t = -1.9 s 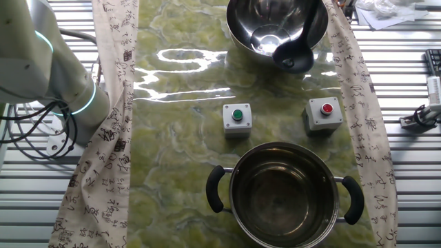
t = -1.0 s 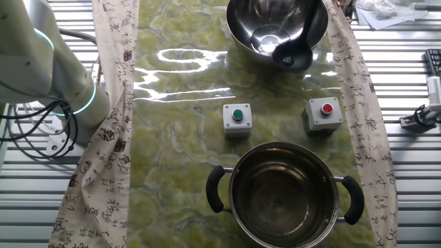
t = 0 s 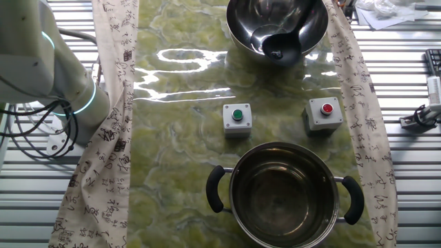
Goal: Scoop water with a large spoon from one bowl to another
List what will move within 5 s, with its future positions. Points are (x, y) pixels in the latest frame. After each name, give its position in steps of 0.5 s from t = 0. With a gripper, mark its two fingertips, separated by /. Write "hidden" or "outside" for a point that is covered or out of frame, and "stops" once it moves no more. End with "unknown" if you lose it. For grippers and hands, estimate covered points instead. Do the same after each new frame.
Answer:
black plastic ladle: (295, 30) (302, 42) (316, 73) (312, 116) (296, 172) (294, 171) (293, 164) (293, 165) (291, 167) (287, 172) (284, 177)
gripper: outside outside (337, 28)/(347, 33) (328, 75)/(338, 79) (309, 127)/(319, 131) (304, 137)/(313, 141) (305, 133)/(314, 137) (306, 131)/(315, 135) (305, 133)/(314, 137) (300, 140)/(308, 144) (295, 144)/(303, 148)

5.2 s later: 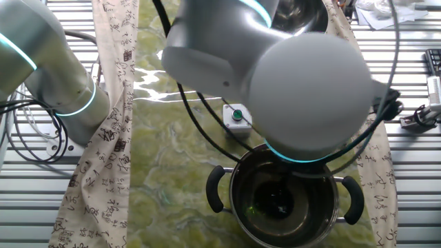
black plastic ladle: (283, 179) (278, 184) (274, 189) (270, 191) (269, 191) (270, 190) (271, 190) (271, 191) (271, 191) (273, 187) (276, 180)
gripper: (293, 146)/(301, 150) (287, 151)/(296, 155) (285, 154)/(293, 157) (283, 155)/(291, 159) (279, 157)/(287, 160) (279, 158)/(287, 161) (279, 158)/(287, 162) (279, 158)/(287, 161) (281, 158)/(289, 161) (283, 155)/(291, 159) (288, 143)/(296, 146)

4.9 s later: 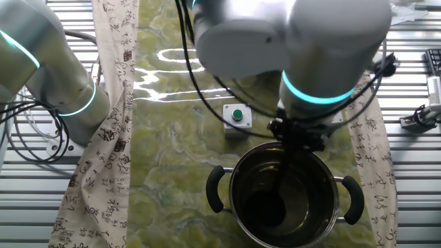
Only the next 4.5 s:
black plastic ladle: (276, 180) (278, 176) (280, 165) (285, 155) (283, 164) (281, 175) (282, 187) stops
gripper: (288, 146)/(296, 149) (291, 140)/(299, 143) (292, 133)/(300, 137) (295, 124)/(304, 128) (295, 125)/(304, 129) (295, 126)/(305, 129) (290, 122)/(313, 130) (287, 117)/(323, 129) (294, 105)/(322, 117) (298, 86)/(321, 104)

